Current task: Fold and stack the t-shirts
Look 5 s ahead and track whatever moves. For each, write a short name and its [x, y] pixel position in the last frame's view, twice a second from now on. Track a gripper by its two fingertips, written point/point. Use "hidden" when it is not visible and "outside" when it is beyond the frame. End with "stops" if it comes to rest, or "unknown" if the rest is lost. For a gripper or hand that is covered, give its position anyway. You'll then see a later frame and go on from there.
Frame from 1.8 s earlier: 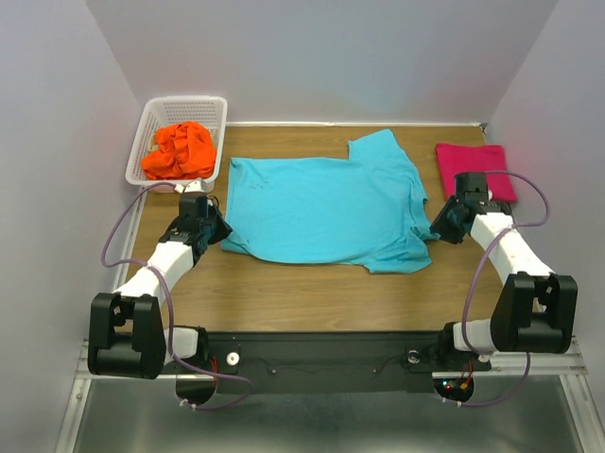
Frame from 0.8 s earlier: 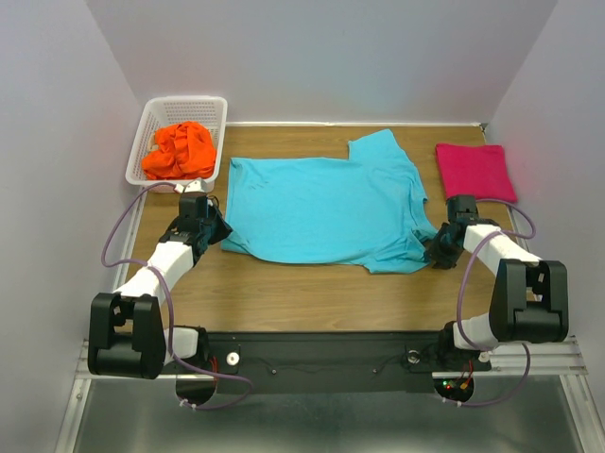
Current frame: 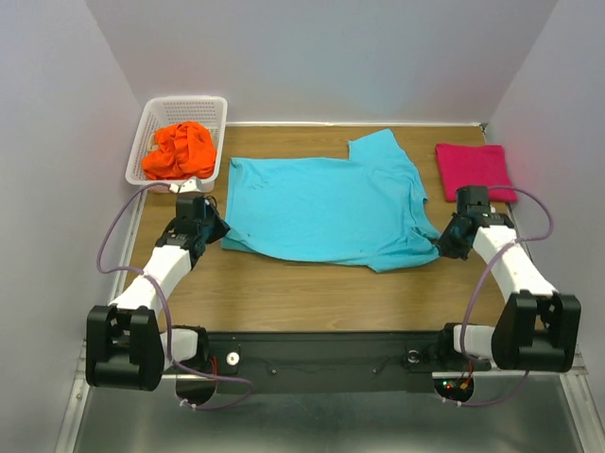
robot's left gripper: [226, 225]/[226, 225] [223, 230]/[223, 230] [222, 235]/[222, 235] [219, 236]/[219, 236] [221, 240]/[221, 240] [219, 241]/[219, 241] [219, 243]/[219, 243] [209, 232]/[225, 223] [215, 242]/[230, 235] [229, 245]/[236, 242] [234, 245]/[234, 245]
robot's right gripper: [443, 254]/[443, 254] [450, 272]/[450, 272] [443, 280]/[443, 280] [450, 256]/[450, 256] [440, 223]/[440, 223] [427, 202]/[427, 202] [420, 198]/[421, 198] [425, 211]/[435, 214] [432, 245]/[442, 251] [430, 246]/[440, 253] [449, 254]/[449, 254]

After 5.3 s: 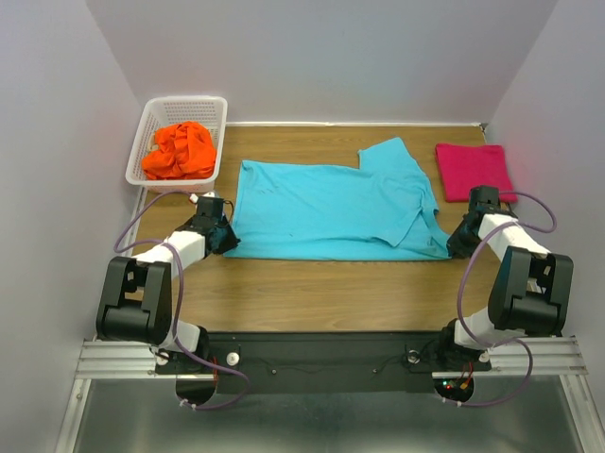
robot's left gripper: [234, 244]/[234, 244] [220, 247]/[239, 238] [210, 235]/[232, 226] [212, 240]/[234, 232] stops
robot's right gripper: [454, 256]/[454, 256] [443, 230]/[452, 236] [391, 222]/[404, 232] [388, 228]/[401, 239] [385, 226]/[398, 237] [379, 208]/[390, 219] [368, 183]/[380, 193] [387, 209]/[398, 216] [384, 229]/[394, 235] [383, 233]/[383, 233] [376, 209]/[376, 209]

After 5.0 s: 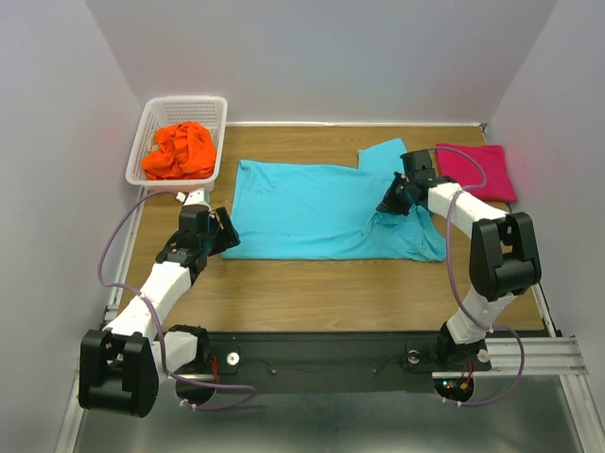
robot's left gripper: [214, 241]/[236, 234] [214, 241]/[236, 234] [223, 243]/[243, 236] [230, 248]/[248, 242] [232, 246]/[242, 242] [232, 246]/[241, 242] [231, 246]/[243, 241] [232, 246]/[242, 242] [226, 249]/[243, 242] [236, 241]/[252, 237] [238, 254]/[252, 249]
robot's right gripper: [376, 209]/[376, 209] [369, 200]/[376, 203] [401, 214]/[409, 218] [415, 235]/[421, 239] [412, 248]/[416, 251] [430, 243]/[435, 247] [437, 238]/[443, 242] [451, 252]/[455, 256] [449, 230]/[455, 235] [399, 245]/[405, 248] [403, 263]/[410, 268]

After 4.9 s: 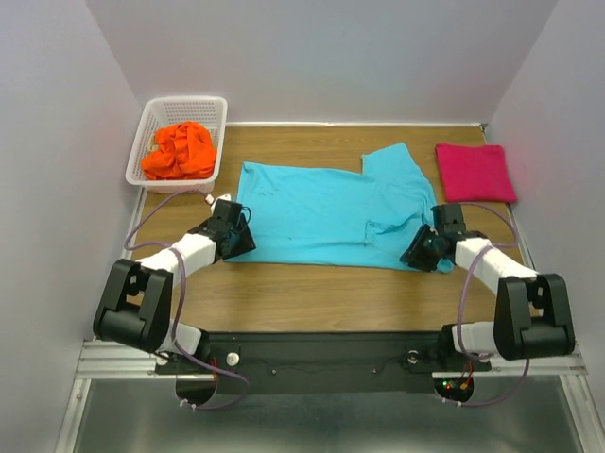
turquoise t-shirt: [341, 214] [343, 225] [341, 225] [341, 226] [339, 242] [338, 244] [338, 244] [339, 242] stops
robot's left gripper: [238, 251]/[252, 247] [231, 259]/[250, 250] [243, 203]/[261, 201] [242, 217]/[251, 216] [223, 239]/[243, 236] [223, 196]/[248, 194] [223, 199]/[244, 200] [223, 195]/[241, 196] [226, 191]/[246, 192] [229, 193]/[249, 194] [244, 188]/[244, 188]
robot's right gripper: [403, 260]/[410, 265] [406, 253]/[415, 260] [402, 201]/[408, 205] [399, 218]/[405, 220] [404, 233]/[411, 236] [416, 195]/[424, 197] [421, 200]/[429, 202] [427, 202]/[434, 204] [428, 198]/[436, 200] [425, 201]/[432, 202] [430, 201]/[430, 201]

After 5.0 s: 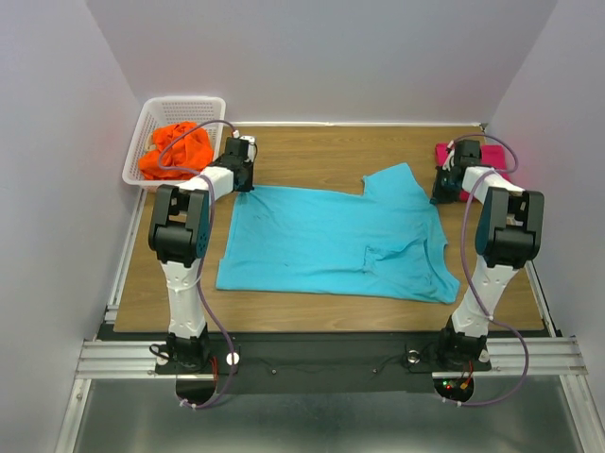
robot's left gripper: [243, 188]/[244, 188] [242, 187]/[242, 187] [238, 183]/[238, 183] [232, 194]/[232, 194] [229, 201]/[229, 201] [232, 215]/[232, 215] [224, 221]/[238, 219] [229, 211]/[256, 209] [308, 179]/[333, 183] [352, 188]/[374, 194] [360, 198]/[376, 202]
robot's right gripper: [430, 201]/[430, 201] [436, 191]/[436, 191] [439, 185]/[439, 185] [440, 193]/[440, 193] [442, 198]/[442, 198] [440, 219]/[440, 219] [442, 220]/[442, 220] [437, 205]/[445, 208] [414, 192]/[421, 194] [414, 190]/[421, 191] [410, 187]/[417, 188]

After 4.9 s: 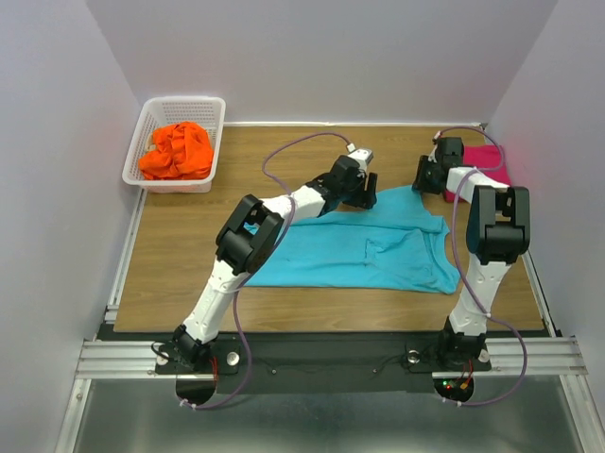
robot's left gripper: [358, 196]/[376, 201] [365, 200]/[373, 202] [370, 202]/[370, 202] [374, 201]/[374, 201] [374, 229]/[374, 229] [374, 232]/[374, 232] [375, 231]/[375, 231] [373, 233]/[373, 233] [365, 248]/[366, 249] [344, 236]/[361, 247] [234, 212]/[257, 207]
robot's right gripper: [412, 187]/[419, 189] [407, 186]/[410, 187] [404, 187]/[404, 187] [413, 180]/[413, 180] [417, 199]/[417, 199] [425, 196]/[425, 196] [432, 198]/[432, 198] [432, 203]/[432, 203] [423, 251]/[424, 252] [427, 234]/[442, 241] [437, 221]/[450, 229]

